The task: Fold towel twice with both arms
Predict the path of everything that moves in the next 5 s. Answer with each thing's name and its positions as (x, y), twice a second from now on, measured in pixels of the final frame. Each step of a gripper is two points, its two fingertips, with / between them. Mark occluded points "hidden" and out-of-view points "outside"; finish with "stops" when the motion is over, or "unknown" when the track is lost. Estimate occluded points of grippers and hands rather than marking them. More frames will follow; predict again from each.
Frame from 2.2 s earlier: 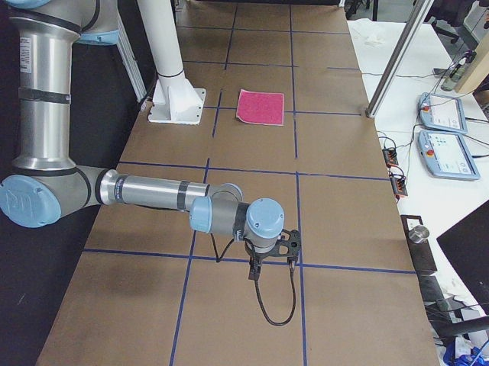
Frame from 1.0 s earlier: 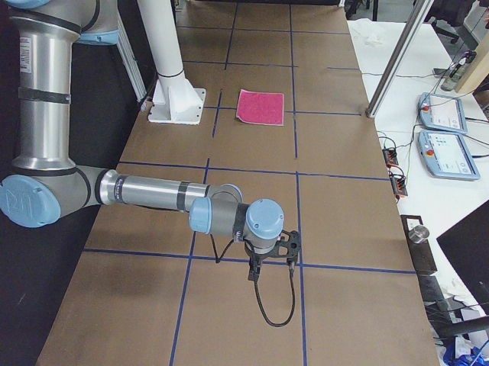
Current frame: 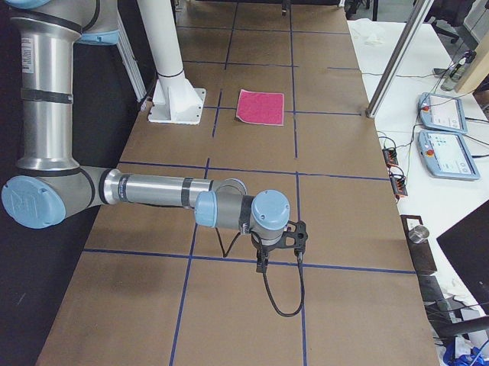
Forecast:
robot's left gripper: (286, 10)/(282, 16) (287, 34)/(285, 40) (271, 58)/(273, 65) (252, 74)/(256, 82) (242, 84)/(245, 92) (241, 87)/(243, 94) (240, 91)/(241, 93) stops
robot's right gripper: (264, 237)/(261, 264) (281, 206)/(280, 233) (289, 169)/(288, 193) (286, 154)/(285, 175) (283, 142)/(280, 162) (279, 137)/(276, 157) (277, 136)/(273, 155) (272, 132)/(268, 150) (262, 117)/(256, 132) (251, 109)/(244, 122) (245, 113)/(238, 123)

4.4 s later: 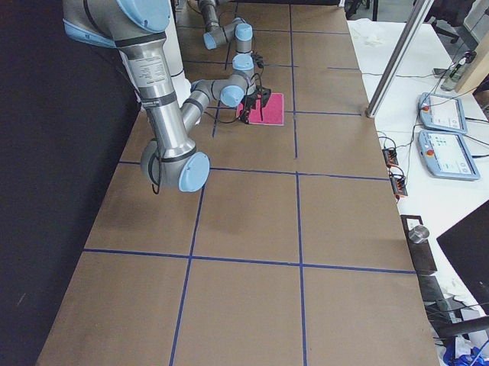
pink and gray towel: (261, 108) (261, 108) (261, 108) (261, 108) (261, 108) (261, 108) (264, 108) (268, 108) (270, 108) (273, 108) (276, 109)
robot's left gripper: (241, 91)/(241, 91) (241, 91)/(241, 91) (241, 91)/(241, 91) (241, 91)/(241, 91) (241, 91)/(241, 91) (241, 91)/(241, 91) (246, 90)/(246, 90) (253, 89)/(253, 89) (261, 92)/(261, 92) (268, 92)/(268, 92) (272, 91)/(272, 91)
robot's right gripper: (253, 110)/(247, 124) (246, 111)/(239, 123) (243, 114)/(237, 123) (241, 117)/(237, 123) (239, 118)/(237, 121) (238, 119)/(238, 119) (243, 118)/(243, 118) (255, 117)/(255, 117) (263, 113)/(262, 114) (275, 114)/(274, 114) (284, 111)/(283, 112)

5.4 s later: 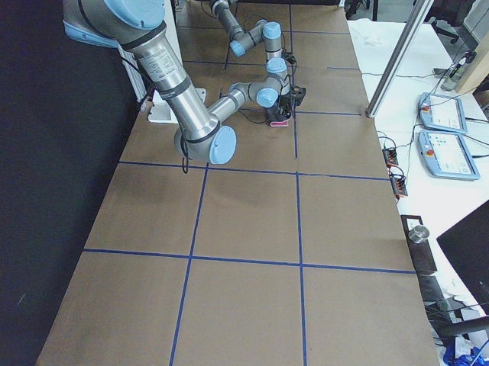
robot's left gripper: (274, 93)/(275, 93) (276, 92)/(279, 95) (277, 85)/(284, 92) (269, 89)/(278, 94) (265, 90)/(274, 94) (261, 91)/(270, 94) (257, 93)/(265, 97) (258, 95)/(265, 98) (261, 95)/(266, 97) (263, 95)/(264, 95) (265, 92)/(265, 92)
robot's right gripper: (289, 116)/(289, 116) (291, 114)/(288, 119) (291, 112)/(285, 125) (293, 117)/(285, 130) (294, 116)/(285, 130) (293, 116)/(284, 129) (292, 115)/(283, 129) (292, 115)/(284, 129) (292, 114)/(283, 128) (291, 115)/(283, 129) (283, 118)/(275, 132)

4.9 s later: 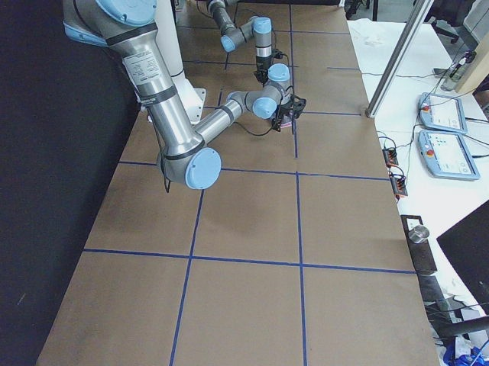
pink and gray towel: (280, 111) (281, 113) (283, 116) (284, 118) stops
robot's left gripper: (264, 92)/(264, 92) (270, 99)/(271, 99) (282, 110)/(282, 110) (293, 115)/(293, 115) (297, 120)/(298, 121) (293, 119)/(304, 122) (287, 104)/(300, 108) (277, 70)/(285, 75) (280, 34)/(284, 40) (280, 6)/(281, 12) outside/(274, 4)
robot's right gripper: (286, 117)/(278, 131) (276, 125)/(268, 140) (270, 139)/(263, 155) (269, 143)/(263, 159) (268, 145)/(262, 161) (268, 145)/(262, 161) (274, 146)/(269, 163) (276, 156)/(274, 174) (272, 172)/(273, 194) (264, 191)/(264, 215) (254, 213)/(253, 239)

